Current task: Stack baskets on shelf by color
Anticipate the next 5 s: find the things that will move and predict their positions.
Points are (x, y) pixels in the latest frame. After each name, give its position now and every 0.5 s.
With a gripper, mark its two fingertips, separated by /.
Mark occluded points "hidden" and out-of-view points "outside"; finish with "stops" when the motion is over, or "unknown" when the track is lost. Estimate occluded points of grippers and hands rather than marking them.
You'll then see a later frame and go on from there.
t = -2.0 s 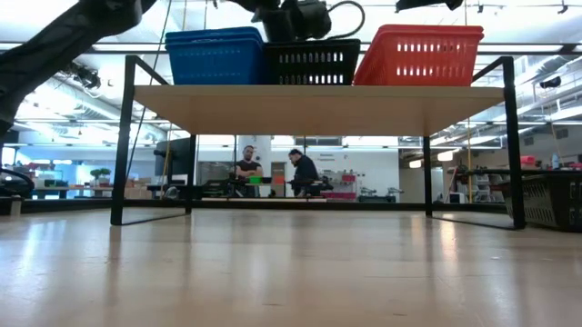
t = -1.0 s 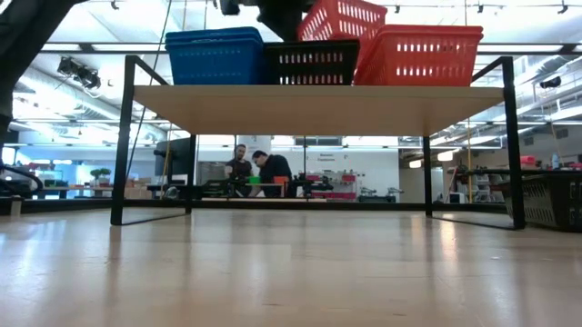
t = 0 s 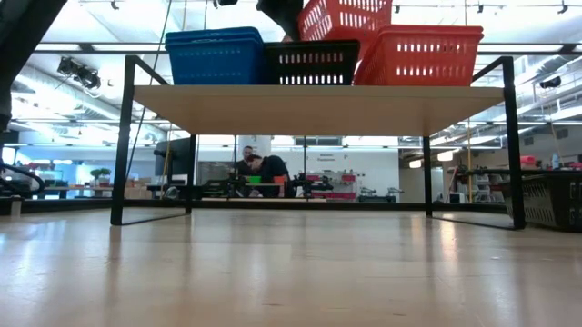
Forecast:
red plastic basket: (345, 25) (344, 17) (372, 18) (400, 19) (412, 21) (421, 32) (429, 40) (429, 44) stops
robot's left gripper: (298, 39)/(297, 39) (304, 27)/(302, 27) (313, 9)/(305, 13) outside (280, 2)/outside (284, 3)/outside (299, 13)/(300, 3) (279, 30)/(280, 23) (284, 22)/(284, 17) outside outside
robot's right gripper: outside (372, 21)/(365, 22) (402, 37)/(401, 37) (426, 31)/(426, 32) (432, 7)/(431, 8) (431, 33)/(428, 35) (459, 11)/(454, 18) outside outside outside outside

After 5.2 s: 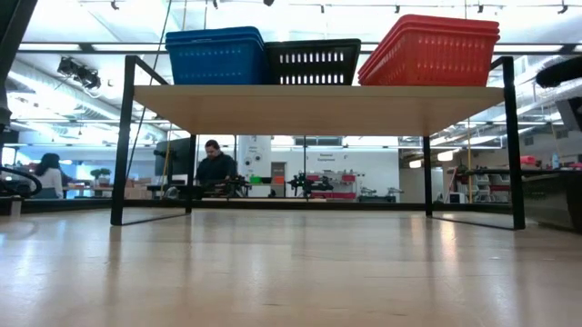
black plastic basket: (567, 200) (559, 137) (524, 64) hidden hidden (323, 11) (325, 20) (326, 38) (318, 58) stops
robot's left gripper: outside (316, 5)/outside outside outside outside outside outside outside outside outside outside
robot's right gripper: outside outside outside outside outside outside (330, 26)/(330, 26) (332, 29)/(333, 32) (332, 27)/(333, 34) (354, 5)/(354, 13) outside

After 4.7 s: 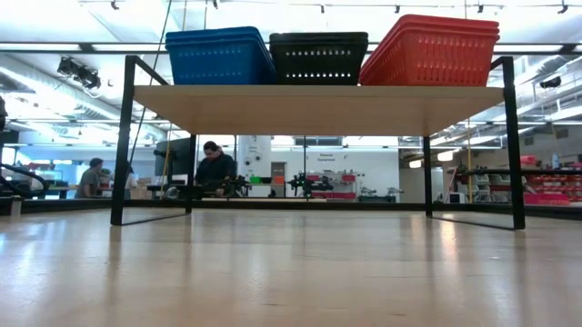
red plastic basket: (430, 46) (430, 46) (428, 49) (426, 52) (425, 54) (425, 54) (425, 54) (425, 54) (423, 50) (415, 60) (413, 63)
stack of red plastic baskets: (431, 56) (431, 56) (428, 59) (426, 62) (425, 63) (425, 63) (425, 63) (425, 63) (422, 59) (415, 68) (413, 70)
robot's left gripper: outside outside outside outside outside outside outside (142, 14)/(142, 14) (148, 48)/(148, 47) (151, 62)/(151, 62) (150, 63)/(150, 62)
robot's right gripper: outside (473, 11)/(462, 25) (428, 54)/(424, 60) (424, 37)/(420, 45) outside outside outside (448, 25)/(448, 25) (465, 45)/(464, 45) (470, 70)/(470, 70) (472, 74)/(471, 74)

